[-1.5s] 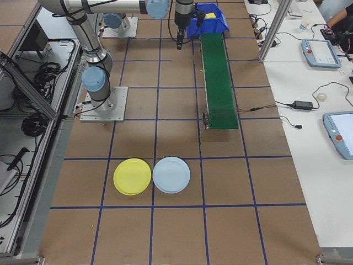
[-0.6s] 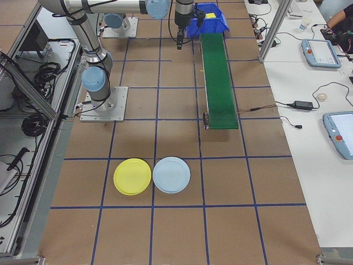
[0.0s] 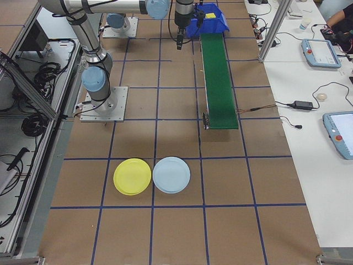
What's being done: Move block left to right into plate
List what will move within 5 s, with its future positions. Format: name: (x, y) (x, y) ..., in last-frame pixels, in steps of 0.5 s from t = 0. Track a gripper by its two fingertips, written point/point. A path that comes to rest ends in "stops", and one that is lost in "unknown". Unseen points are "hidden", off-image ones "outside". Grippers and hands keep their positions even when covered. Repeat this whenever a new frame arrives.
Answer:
purple block: hidden hidden hidden hidden hidden (204, 8) (209, 19) hidden hidden hidden hidden
robot's left gripper: outside/(201, 6) (200, 8)/(201, 14) (198, 14)/(199, 20) (198, 21)/(198, 23) (201, 11)/(201, 13) (203, 3)/(203, 6) (209, 19)/(210, 23) (211, 27)/(211, 34) (213, 19)/(213, 26) (214, 7)/(217, 13) (211, 11)/(215, 18)
robot's right gripper: (181, 38)/(179, 50) (181, 38)/(179, 50) (181, 38)/(179, 50) (181, 38)/(179, 49) (181, 38)/(179, 49) (181, 38)/(179, 49) (181, 38)/(179, 49) (183, 39)/(181, 51) (200, 45)/(198, 58) (212, 51)/(210, 64) (216, 52)/(213, 65)

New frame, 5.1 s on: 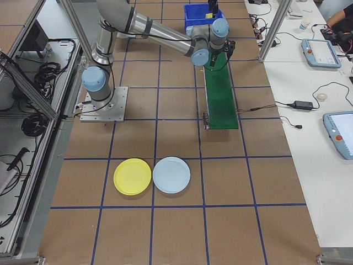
purple block: hidden hidden hidden hidden (216, 57) (217, 60) (217, 63) (218, 66) (218, 72) (208, 97) (198, 123)
yellow block: (210, 17) (211, 15) (212, 14) (212, 15) (210, 19) hidden hidden hidden hidden hidden (212, 44)
robot's left gripper: (211, 12)/(214, 18) (211, 18)/(213, 21) (213, 16)/(214, 18) (213, 10)/(214, 12) (211, 17)/(211, 20) (212, 27)/(212, 31) (211, 29)/(212, 35) (212, 27)/(213, 34) (206, 7)/(207, 15) outside outside
robot's right gripper: (216, 52)/(213, 65) (217, 52)/(213, 65) (216, 52)/(212, 66) (215, 53)/(212, 66) (215, 53)/(212, 66) (215, 53)/(212, 66) (216, 53)/(213, 67) (216, 59)/(214, 68) (219, 68)/(220, 73) (220, 78)/(222, 82) (197, 122)/(199, 126)

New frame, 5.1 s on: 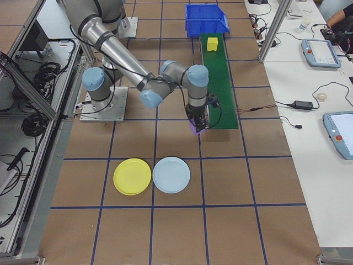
purple block: (197, 126) (179, 155) (170, 168) stops
yellow block: (212, 44) (213, 48) (213, 51) (214, 54) (214, 58) (214, 62) (215, 66) (216, 69) (216, 73) (216, 78) (214, 86)
robot's right gripper: (193, 128)/(195, 132) (168, 153)/(175, 167) (165, 162)/(172, 177) (175, 137)/(180, 153) (198, 92)/(200, 107) (214, 70)/(213, 84) (217, 64)/(216, 78) (218, 63)/(216, 77) (217, 64)/(216, 78) (214, 72)/(213, 80) (215, 82)/(215, 86)

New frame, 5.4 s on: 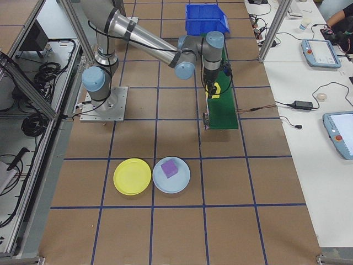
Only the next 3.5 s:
yellow block: (213, 91) (186, 123) (163, 149) (144, 165) (141, 168) (140, 169) stops
robot's right gripper: (208, 94)/(209, 97) (181, 123)/(182, 126) (152, 154)/(153, 157) (138, 158)/(140, 175) (135, 161)/(136, 178) (145, 158)/(146, 176) (177, 123)/(181, 138) (194, 79)/(197, 91)

